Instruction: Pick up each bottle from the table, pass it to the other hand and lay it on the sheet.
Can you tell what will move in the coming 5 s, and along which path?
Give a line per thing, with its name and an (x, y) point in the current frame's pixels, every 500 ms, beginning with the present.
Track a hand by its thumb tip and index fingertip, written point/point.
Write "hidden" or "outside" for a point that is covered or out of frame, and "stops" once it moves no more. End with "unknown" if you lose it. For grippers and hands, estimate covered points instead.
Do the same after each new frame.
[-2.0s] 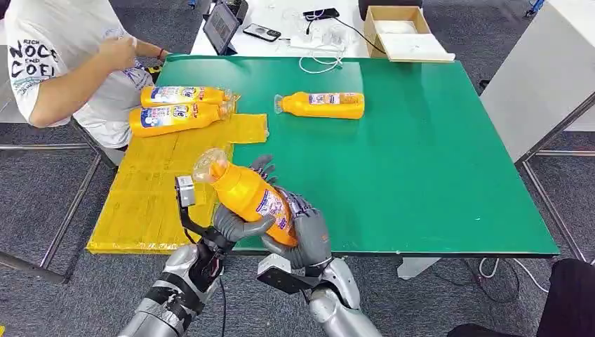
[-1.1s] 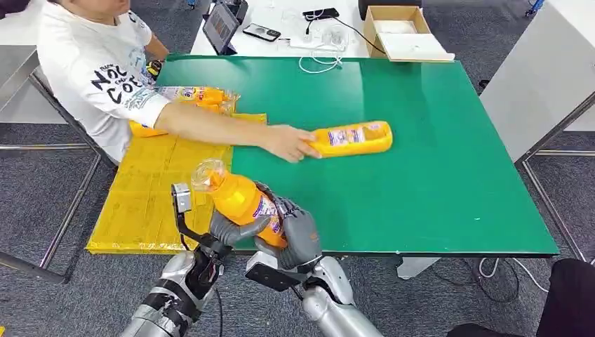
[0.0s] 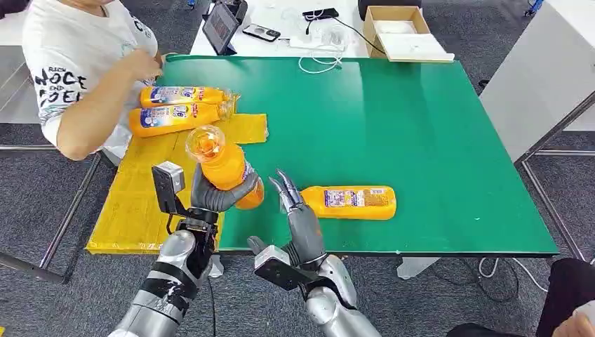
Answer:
orange detergent bottle: (226, 169) (215, 164) (178, 153) (169, 181) (169, 188) (172, 190) (172, 190) (173, 182) (177, 151) (178, 142) (178, 142)
left robot hand: (256, 176)/(216, 156) (238, 173)/(206, 149) (184, 168)/(177, 128) (183, 196)/(178, 159) (189, 204)/(182, 164) (197, 207)/(186, 161) (190, 181)/(157, 144) (184, 160)/(132, 128) (192, 169)/(139, 130) (212, 189)/(164, 145) (224, 193)/(180, 147)
right robot hand: (251, 240)/(271, 178) (272, 232)/(283, 169) (311, 221)/(330, 142) (327, 208)/(348, 138) (328, 204)/(347, 138) (325, 203)/(342, 140) (305, 209)/(324, 149) (289, 215)/(310, 159) (309, 213)/(331, 164) (344, 203)/(358, 160) (345, 205)/(355, 161)
human hand (white T-shirt) on the left: (156, 59)/(163, 72) (136, 54)/(144, 65) (113, 54)/(128, 61) (112, 59)/(127, 67) (115, 63)/(130, 71) (120, 66)/(135, 74) (121, 118)/(129, 138) (124, 156)/(126, 183) (131, 131)/(137, 148) (133, 96)/(145, 107) (129, 70)/(139, 78)
human hand with controller: (578, 315)/(559, 329) (540, 308)/(509, 298) (506, 306)/(481, 299) (493, 312)/(470, 307) (506, 310)/(478, 306) (525, 307)/(491, 304) (550, 316)/(524, 319) (570, 323)/(550, 330) outside outside outside

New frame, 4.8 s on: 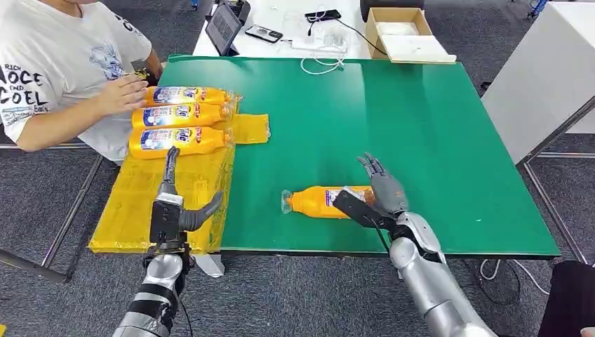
orange detergent bottle: (340, 202) (337, 198) (337, 196) (338, 189) (340, 178) (344, 159) (349, 141) (347, 147) (312, 180) (271, 208) (254, 216)
left robot hand: (220, 194)/(175, 147) (231, 193)/(189, 146) (237, 193)/(198, 146) (240, 194)/(202, 148) (243, 196)/(205, 152) (245, 201)/(210, 157) (248, 206)/(215, 163) (264, 214)/(236, 162) (278, 224)/(251, 168) (278, 239)/(251, 186) (276, 239)/(266, 176)
right robot hand: (346, 200)/(358, 158) (345, 213)/(351, 165) (351, 215)/(351, 168) (360, 216)/(359, 174) (365, 211)/(369, 171) (364, 197)/(381, 155) (362, 183)/(394, 140) (352, 193)/(389, 150) (318, 228)/(349, 185) (279, 253)/(306, 207) (274, 261)/(291, 209)
human hand (white T-shirt) on the left: (139, 76)/(149, 83) (115, 61)/(125, 72) (138, 132)/(144, 141) outside outside outside outside outside outside outside outside

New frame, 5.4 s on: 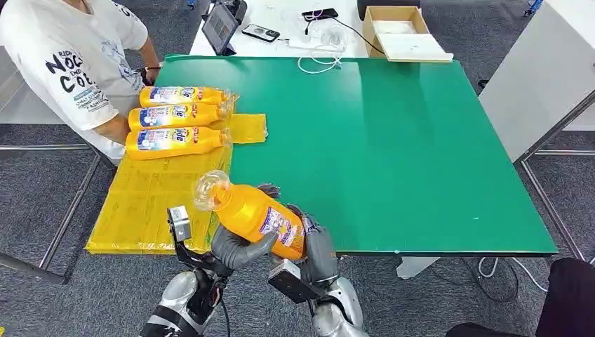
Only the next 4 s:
orange detergent bottle: (255, 218) (229, 190) (204, 163) (180, 148) (166, 181) (168, 191) (175, 193) stops
left robot hand: (276, 235)/(273, 185) (249, 207)/(237, 161) (222, 179)/(200, 137) (196, 164)/(171, 126) (177, 195)/(171, 160) (180, 207)/(183, 169) (205, 211)/(197, 163) (213, 183)/(205, 156) (153, 154)/(99, 136)
right robot hand: (273, 258)/(289, 206) (297, 246)/(311, 187) (320, 233)/(332, 168) (342, 225)/(356, 154) (357, 231)/(379, 156) (355, 229)/(376, 155) (350, 228)/(367, 158) (348, 223)/(363, 160) (354, 209)/(364, 168)
human hand with controller: outside outside outside (519, 316)/(490, 309) (504, 316)/(477, 309) (519, 311)/(483, 304) (542, 314)/(503, 306) (560, 314)/(524, 306) outside

